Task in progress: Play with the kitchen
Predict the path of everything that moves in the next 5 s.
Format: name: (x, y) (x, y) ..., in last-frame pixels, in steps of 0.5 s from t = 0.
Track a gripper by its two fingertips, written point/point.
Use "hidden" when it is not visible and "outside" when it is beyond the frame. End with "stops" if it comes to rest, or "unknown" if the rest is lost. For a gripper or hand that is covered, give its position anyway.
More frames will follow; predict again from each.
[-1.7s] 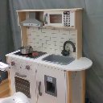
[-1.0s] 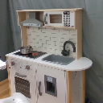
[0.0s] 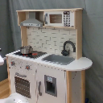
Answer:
gripper: (1, 51)/(6, 57) (4, 46)/(8, 53) (7, 42)/(10, 50) (9, 41)/(11, 49) (12, 41)/(12, 49) (15, 42)/(14, 50) (20, 43)/(18, 51) (23, 44)/(20, 51) (22, 44)/(19, 51) (21, 44)/(18, 51) (21, 44)/(18, 50)

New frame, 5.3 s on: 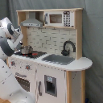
gripper: (22, 45)/(18, 51) (23, 46)/(19, 51) (23, 46)/(19, 51) (23, 46)/(19, 51) (24, 46)/(20, 51) (25, 48)/(21, 52) (25, 48)/(21, 52) (25, 49)/(22, 53) (24, 49)/(21, 53) (26, 50)/(23, 54) (24, 52)/(24, 52)

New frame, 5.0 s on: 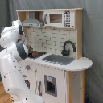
small silver pot: (26, 50) (26, 48) (26, 48) (28, 48) (31, 47) (33, 48) (35, 50) (36, 52) (37, 54) (38, 55) hidden
gripper: (24, 52)/(24, 52) (23, 51)/(23, 51) (22, 51)/(22, 51) (23, 49)/(23, 49) (27, 48)/(27, 48) (29, 49)/(29, 49) (30, 50)/(30, 50) (32, 52)/(32, 52) (33, 54)/(33, 54) (34, 56)/(34, 56) (36, 57)/(36, 57)

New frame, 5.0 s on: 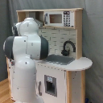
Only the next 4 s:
small silver pot: hidden hidden hidden hidden (55, 56) (59, 57) (59, 58) (58, 59) (58, 60)
gripper: (36, 57)/(36, 57) (38, 57)/(38, 57) (41, 56)/(41, 56) (45, 57)/(45, 57) (52, 59)/(52, 59) (54, 60)/(54, 60) (54, 61)/(54, 61) (53, 62)/(53, 62) (53, 63)/(53, 63)

